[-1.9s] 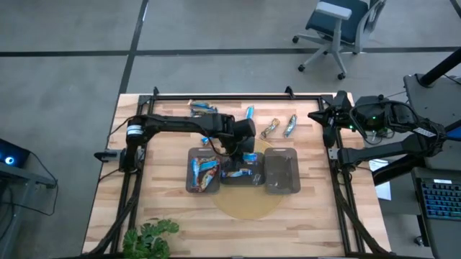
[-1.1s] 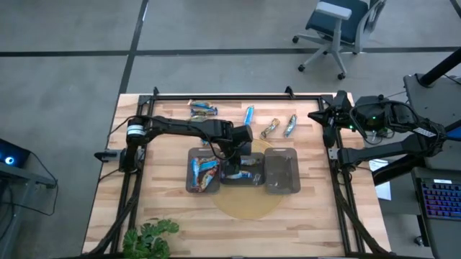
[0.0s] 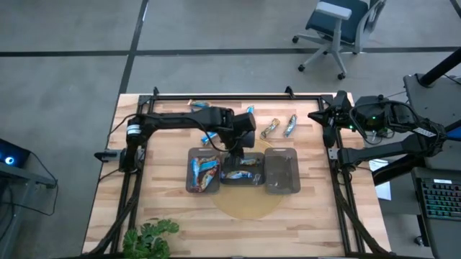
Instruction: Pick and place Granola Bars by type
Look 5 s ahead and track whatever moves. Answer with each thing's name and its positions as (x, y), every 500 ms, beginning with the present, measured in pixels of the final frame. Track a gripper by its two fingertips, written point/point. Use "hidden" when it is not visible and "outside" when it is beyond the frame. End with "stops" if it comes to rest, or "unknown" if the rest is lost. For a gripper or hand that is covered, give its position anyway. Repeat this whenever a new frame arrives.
robot's left gripper: (243, 156)/(243, 156) (247, 144)/(247, 144) (240, 130)/(240, 130) (224, 114)/(224, 114) (212, 109)/(212, 109) (204, 96)/(207, 100) (198, 96)/(202, 104) (202, 93)/(204, 102) (202, 101)/(203, 109) (206, 102)/(208, 110) (207, 106)/(209, 114)

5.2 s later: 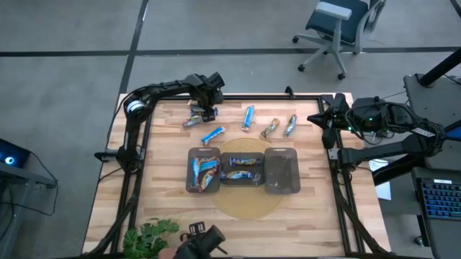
dark blue wrapped granola bar: (204, 111) (204, 111) (203, 111) (202, 112) (210, 96) (234, 78) (244, 76) (248, 82) (251, 88) stops
robot's left gripper: (208, 106)/(209, 114) (207, 109)/(208, 116) (206, 111)/(207, 115) (204, 112)/(205, 115) (210, 94)/(211, 97) (241, 77)/(242, 79) (247, 69)/(246, 72) (254, 85)/(252, 88) stops
robot's right gripper: (308, 118)/(308, 118) (308, 118)/(308, 118) (308, 118)/(308, 118) (308, 118)/(308, 118) (308, 118)/(308, 118) (306, 116)/(306, 116) (292, 117)/(294, 112) (277, 110)/(282, 99) (269, 105)/(274, 94) (258, 108)/(262, 95) (253, 102)/(259, 89)

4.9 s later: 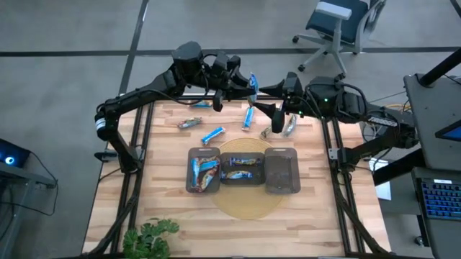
dark blue wrapped granola bar: (253, 89) (253, 89) (253, 89) (253, 89) (253, 89) (253, 90) (253, 90) (251, 90) (251, 90) (251, 103) (251, 115)
robot's left gripper: (256, 87)/(255, 90) (256, 87)/(255, 90) (256, 87)/(255, 90) (256, 87)/(255, 90) (256, 87)/(255, 90) (256, 87)/(255, 90) (257, 85)/(254, 94) (254, 90)/(251, 100) (230, 79)/(229, 91) (193, 78)/(193, 78) (181, 82)/(181, 82)
robot's right gripper: (255, 102)/(260, 90) (247, 103)/(251, 91) (247, 101)/(252, 90) (247, 100)/(251, 90) (248, 97)/(250, 94) (249, 97)/(249, 95) (248, 98)/(249, 97) (248, 99)/(249, 97) (248, 99)/(249, 97) (248, 99)/(249, 98) (251, 124)/(251, 122)

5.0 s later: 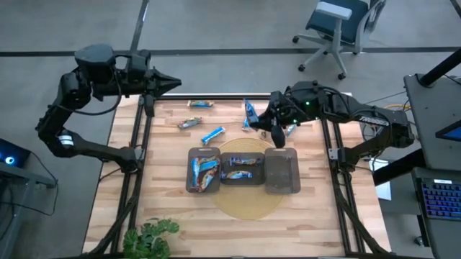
dark blue wrapped granola bar: (251, 115) (248, 127) (241, 148) (236, 161) (240, 169) (241, 169) (243, 170) stops
robot's right gripper: (251, 124)/(251, 122) (248, 135)/(248, 134) (246, 154)/(246, 153) (244, 168)/(244, 167) (249, 173)/(249, 172) (251, 173)/(251, 172) (250, 176)/(251, 170) (250, 177)/(251, 169) (251, 173)/(252, 165) (254, 164)/(255, 155) (272, 145)/(273, 136)

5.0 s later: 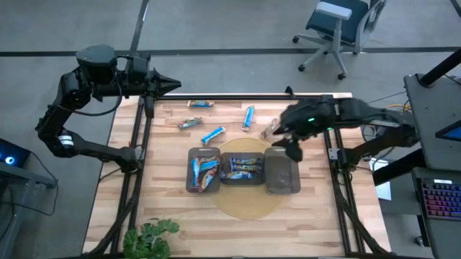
robot's left gripper: (181, 83)/(181, 83) (181, 83)/(181, 83) (181, 83)/(181, 83) (183, 83)/(183, 83) (191, 82)/(192, 89) (189, 80)/(192, 90) (187, 88)/(192, 98) (188, 85)/(192, 93) (182, 107)/(186, 114) (183, 115)/(186, 121) (185, 119)/(189, 125)
robot's right gripper: (272, 145)/(273, 136) (303, 125)/(303, 115) (327, 110)/(327, 110) (339, 106)/(339, 106) (336, 108)/(336, 108) (332, 111)/(332, 111) (327, 114)/(327, 114) stops

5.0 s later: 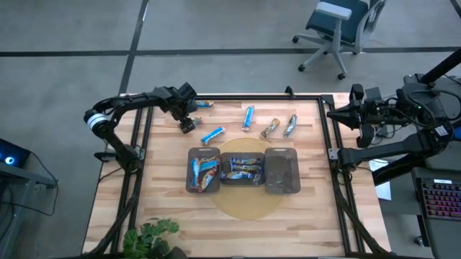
light blue and brown granola bar: (189, 123) (189, 123) (189, 123) (188, 125) (187, 123) (187, 112) (198, 120) (206, 132) (207, 146) (207, 151) (207, 152)
robot's left gripper: (185, 118)/(188, 125) (186, 121)/(189, 127) (186, 121)/(189, 126) (185, 125)/(186, 125) (185, 123)/(185, 123) (185, 113)/(185, 113) (197, 112)/(197, 112) (202, 132)/(202, 132) (203, 146)/(203, 146) (201, 150)/(201, 150) (202, 154)/(202, 154)

